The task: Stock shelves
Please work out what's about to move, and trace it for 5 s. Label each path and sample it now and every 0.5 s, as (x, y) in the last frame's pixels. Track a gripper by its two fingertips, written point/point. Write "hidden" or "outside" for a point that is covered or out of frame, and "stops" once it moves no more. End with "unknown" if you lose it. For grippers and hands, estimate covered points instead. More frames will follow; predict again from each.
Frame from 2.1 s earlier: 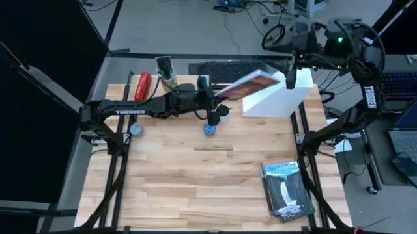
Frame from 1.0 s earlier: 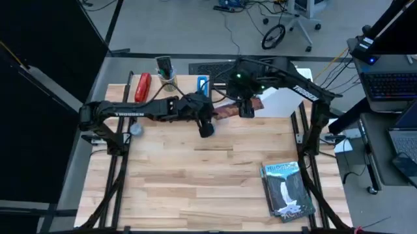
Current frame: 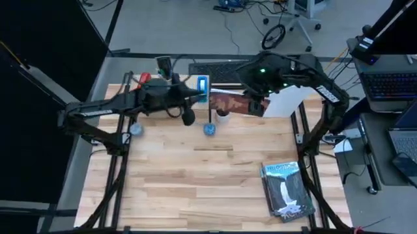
red canyon cover notebook: (238, 103) (256, 77) (268, 69) (261, 82) (257, 95) (252, 108) (249, 114) (249, 116) (258, 124) (269, 145) (279, 168)
left gripper: (206, 98)/(204, 92) (212, 93)/(210, 85) (236, 93)/(232, 81) (246, 90)/(240, 81) (246, 99)/(242, 93) (244, 109)/(243, 106) (242, 115)/(241, 112) (242, 116)/(241, 113) (239, 119)/(238, 115) (236, 122)/(236, 113) (234, 124)/(234, 111)
right gripper: (245, 98)/(246, 95) (273, 76)/(274, 72) (289, 70)/(290, 67) (280, 79)/(283, 73) (281, 83)/(283, 74) (276, 91)/(279, 80) (252, 106)/(252, 95) (247, 112)/(247, 107) (256, 116)/(256, 113) (265, 133)/(265, 129) (273, 152)/(273, 149)

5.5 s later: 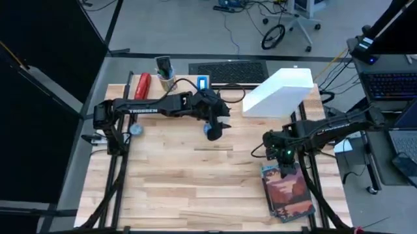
round tub of blue clips: (209, 129) (209, 129) (209, 129) (209, 129) (209, 129) (209, 129) (209, 129) (209, 129) (209, 129) (209, 130) (212, 141)
left gripper: (231, 127)/(231, 109) (232, 126)/(231, 108) (233, 125)/(232, 108) (227, 119)/(227, 106) (206, 110)/(205, 96) (197, 117)/(196, 104) (189, 123)/(187, 112) (185, 126)/(183, 115) stops
right gripper: (281, 172)/(281, 168) (283, 171)/(283, 167) (278, 166)/(277, 158) (251, 150)/(253, 141) (236, 138)/(237, 129) (224, 136)/(228, 125) (213, 134)/(219, 122) (206, 133)/(212, 122) (205, 134)/(211, 123) (205, 135)/(211, 124) (209, 146)/(213, 135)

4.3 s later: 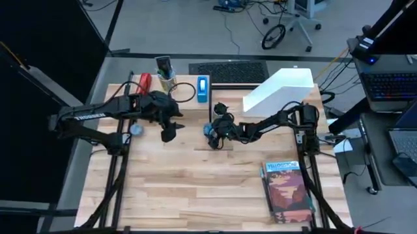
round tub of blue clips: (209, 129) (208, 130) (216, 157) (224, 183) (230, 198) stops
left gripper: (185, 126)/(183, 115) (185, 126)/(183, 115) (185, 126)/(183, 115) (185, 126)/(183, 115) (185, 126)/(183, 115) (185, 126)/(183, 115) (185, 126)/(183, 115) (185, 126)/(183, 115) (169, 133)/(169, 120) (152, 140)/(155, 126) (147, 140)/(150, 126)
right gripper: (205, 135)/(211, 124) (205, 135)/(211, 125) (216, 162)/(216, 152) (226, 189)/(222, 178) (233, 204)/(226, 194) (234, 203)/(227, 192) (234, 205)/(225, 191) (235, 203)/(228, 189) (234, 181)/(230, 166) (233, 159)/(232, 144) (232, 154)/(232, 138)

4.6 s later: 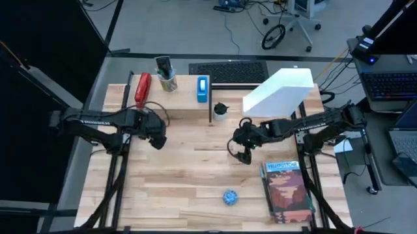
left gripper: (149, 142)/(152, 127) (146, 140)/(150, 126) (143, 139)/(148, 125) (140, 137)/(146, 124) (138, 136)/(144, 123) (136, 136)/(143, 123) (137, 137)/(145, 125) (142, 138)/(150, 126) (141, 134)/(149, 122) stops

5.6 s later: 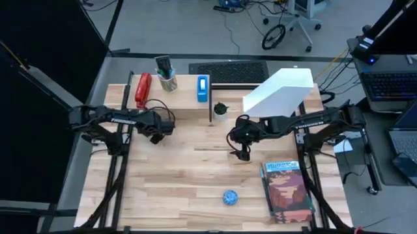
round pale blue tub: hidden hidden hidden (180, 155) (188, 154) (202, 155) (216, 161) (232, 168) stops
left gripper: (141, 134)/(148, 124) (155, 140)/(161, 130) (167, 151)/(171, 140) (176, 158)/(179, 146) (188, 160)/(190, 148) (202, 161)/(205, 150) (215, 167)/(219, 156) (226, 174)/(231, 160) (217, 151)/(218, 135) (194, 99)/(190, 90) (171, 95)/(174, 90)
right gripper: (229, 153)/(229, 136) (230, 153)/(230, 136) (233, 153)/(233, 136) (244, 155)/(242, 138) (250, 161)/(247, 145) (251, 166)/(248, 151) (250, 169)/(247, 153) (250, 170)/(247, 155) (246, 164)/(246, 148) (235, 137)/(240, 122) (235, 130)/(242, 116)

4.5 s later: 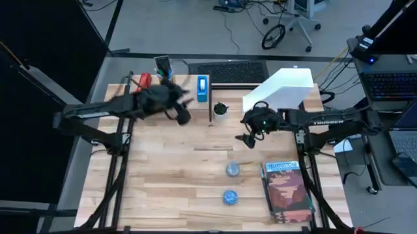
red stapler: (143, 90) (143, 90) (143, 90) (143, 90) (143, 90) (142, 91) (137, 88) (139, 98) (149, 123) (157, 156) (158, 176)
left gripper: (194, 99)/(190, 90) (171, 95)/(174, 90) (148, 90)/(158, 89) (137, 90)/(152, 90) (137, 91)/(151, 92) (137, 92)/(147, 94) (133, 89)/(142, 92) (133, 98)/(142, 102) (144, 122)/(150, 129) (154, 153)/(156, 162) (156, 172)/(157, 181)
right gripper: (235, 137)/(240, 122) (235, 130)/(242, 116) (235, 124)/(243, 110) stops

